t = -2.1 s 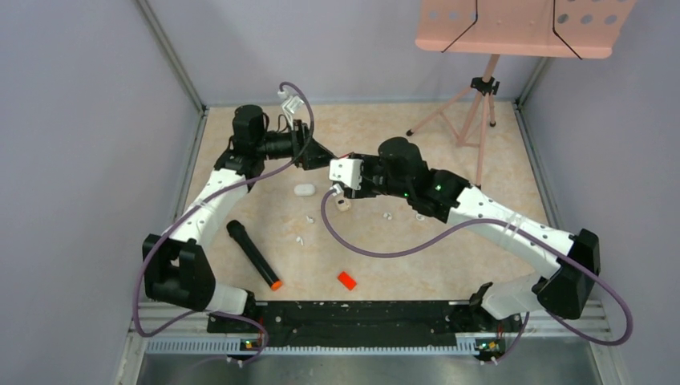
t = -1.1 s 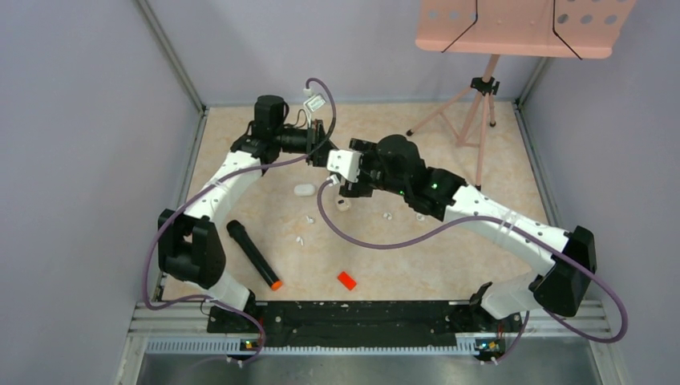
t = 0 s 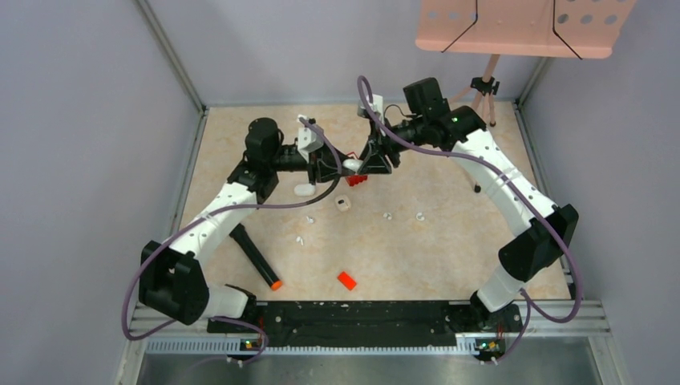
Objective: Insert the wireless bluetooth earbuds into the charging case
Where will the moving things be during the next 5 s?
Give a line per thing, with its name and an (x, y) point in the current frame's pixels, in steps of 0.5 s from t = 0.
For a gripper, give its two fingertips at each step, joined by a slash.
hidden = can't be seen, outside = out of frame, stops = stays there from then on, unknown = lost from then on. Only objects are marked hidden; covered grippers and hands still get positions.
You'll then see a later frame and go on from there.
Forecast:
white earbud charging case: (352, 165) (355, 164) (357, 163) (357, 163) (357, 162) (356, 160) (357, 158) (356, 157) (341, 154) (305, 146) (262, 137)
robot's left gripper: (355, 164)/(355, 171) (356, 165)/(358, 182) (358, 165)/(360, 177) (360, 164)/(361, 173) (361, 166)/(362, 172) (362, 164)/(363, 170) (363, 166)/(364, 172) (362, 162)/(364, 168) (344, 163)/(346, 167) (307, 154)/(310, 157) (266, 145)/(271, 146)
robot's right gripper: (357, 172)/(358, 163) (362, 165)/(363, 162) (365, 165)/(366, 161) (364, 168)/(365, 164) (363, 170)/(365, 162) (363, 164)/(366, 157) (365, 155)/(368, 149) (365, 149)/(369, 143) (400, 186)/(403, 181) (373, 200)/(374, 196) (315, 220)/(315, 214)

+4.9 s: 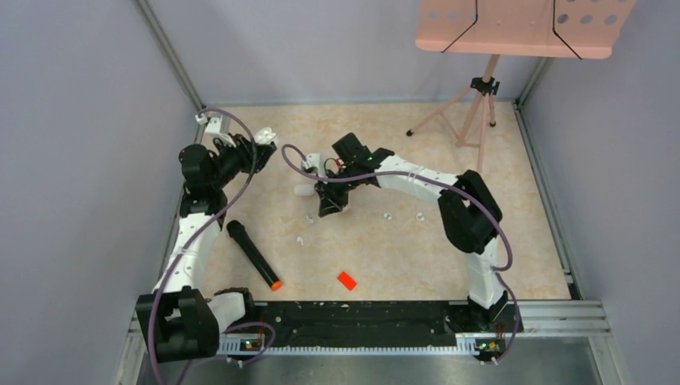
white earbud charging case: (266, 137) (236, 137) (236, 138) (236, 140) (236, 140) (246, 141) (257, 141) (284, 144) (327, 148) (340, 150) (341, 150)
robot's left gripper: (269, 145)/(274, 146) (240, 146)/(245, 144) (238, 147)/(244, 146) (239, 149)/(244, 147) (239, 150)/(244, 148) (240, 151)/(245, 149) (246, 150)/(251, 149) (297, 150)/(300, 152) (338, 155)/(340, 160) (345, 157)/(346, 162) (346, 157)/(347, 163)
robot's right gripper: (319, 216)/(319, 210) (298, 232)/(299, 225) (299, 238)/(299, 231) (299, 241)/(299, 235) (298, 241)/(299, 236) (298, 241)/(298, 236) (302, 237)/(302, 234) (330, 160)/(331, 156) (344, 148)/(344, 144) stops

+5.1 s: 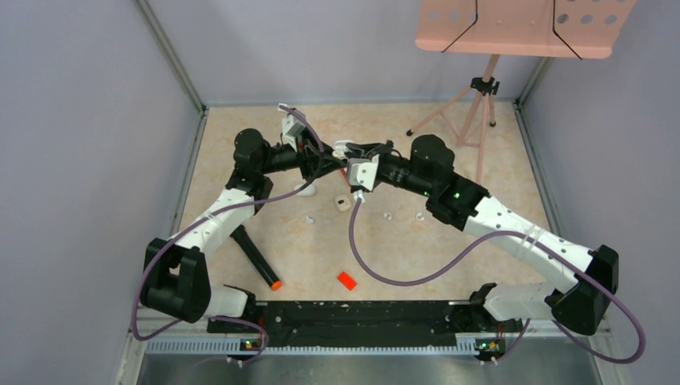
white stemmed earbud: hidden hidden (351, 158) (350, 159) (350, 160) (350, 163) (351, 166) (351, 167) (353, 167) (356, 162) (364, 183)
robot's right gripper: (345, 150)/(346, 146) (344, 150)/(345, 146) (352, 156)/(353, 152) (352, 157)/(352, 153) (352, 158)/(352, 155) (351, 161)/(351, 158) (358, 170)/(358, 149) (354, 169)/(357, 136) (351, 162)/(361, 129) stops

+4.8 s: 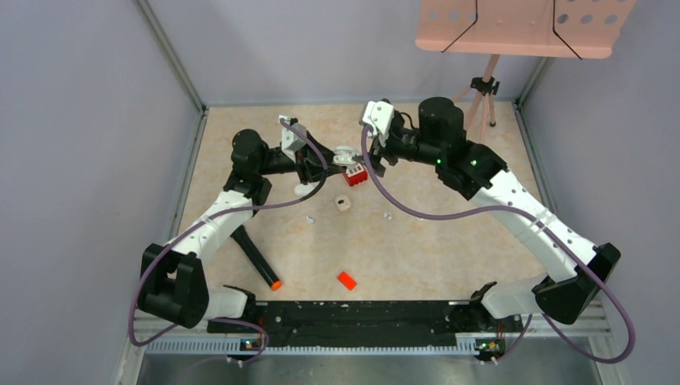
white earbud charging case: (344, 156) (340, 149) (325, 146) (310, 147) (299, 147) (301, 146) (321, 144) (338, 143) (342, 146) stops
white stemmed earbud: (358, 158) (376, 233) (381, 253) (381, 253) (381, 253) (381, 253) hidden hidden hidden hidden hidden
robot's left gripper: (346, 160)/(346, 167) (345, 157)/(346, 164) (324, 156)/(328, 160) (310, 153)/(315, 156) (300, 155)/(305, 158) (296, 154)/(301, 157) (307, 158)/(312, 161) (340, 150)/(343, 155) (345, 152)/(347, 158) stops
robot's right gripper: (353, 156)/(365, 124) (355, 155)/(366, 126) (384, 199)/(389, 191) (380, 243)/(385, 237) (378, 253)/(385, 247) (380, 253)/(383, 249) (381, 217)/(381, 216) (369, 121)/(370, 120) (354, 133)/(354, 131) (352, 138)/(353, 137) (353, 139)/(353, 138)

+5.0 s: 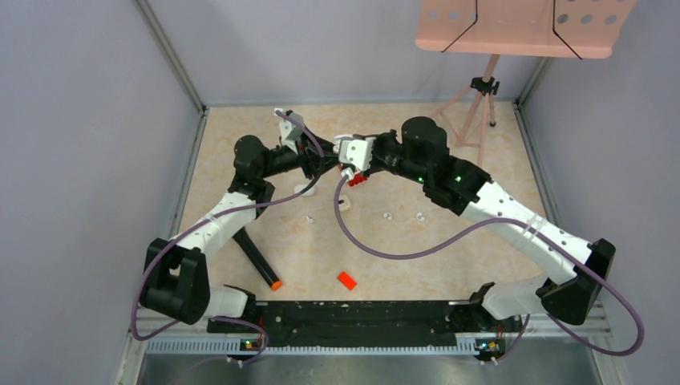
white earbud charging case: (343, 146) (344, 146) (344, 146) (340, 143) (323, 135) (287, 127) (259, 131) (249, 129) stops
white stemmed earbud: hidden hidden hidden hidden (321, 134) (290, 129) (262, 133) (252, 131) stops
robot's left gripper: (346, 150)/(348, 156) (346, 151)/(348, 157) (346, 152)/(348, 158) (346, 151)/(348, 157) (335, 146)/(338, 151) (286, 133)/(291, 135) (261, 139)/(268, 140) (252, 136)/(258, 137) stops
robot's right gripper: (352, 139)/(353, 138) (353, 142)/(353, 141) (351, 145)/(351, 144) (353, 158)/(353, 140) (370, 139)/(378, 123) (348, 188)/(351, 184) (313, 222)/(314, 213) (311, 220)/(307, 210) (313, 226)/(309, 218) stops

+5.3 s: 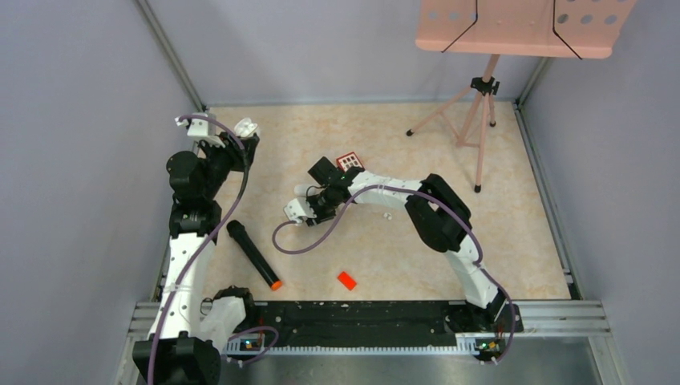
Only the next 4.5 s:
white earbud charging case: (246, 129) (273, 128) (306, 128) (331, 124) stops
white stemmed earbud: (250, 131) (276, 130) (309, 130) (334, 127) (339, 127) hidden hidden hidden hidden hidden
white stemmed earbud: hidden hidden (343, 110) (340, 108) (337, 115) (334, 121) (331, 122) hidden hidden (328, 121)
robot's left gripper: (249, 136)/(256, 137) (255, 137)/(261, 138) (307, 135)/(311, 138) (336, 127)/(339, 133) stops
robot's right gripper: (312, 225)/(308, 219) (311, 223)/(309, 220) (342, 112)/(344, 109) (341, 104)/(343, 104) (339, 117)/(340, 118) (334, 122)/(335, 124) stops

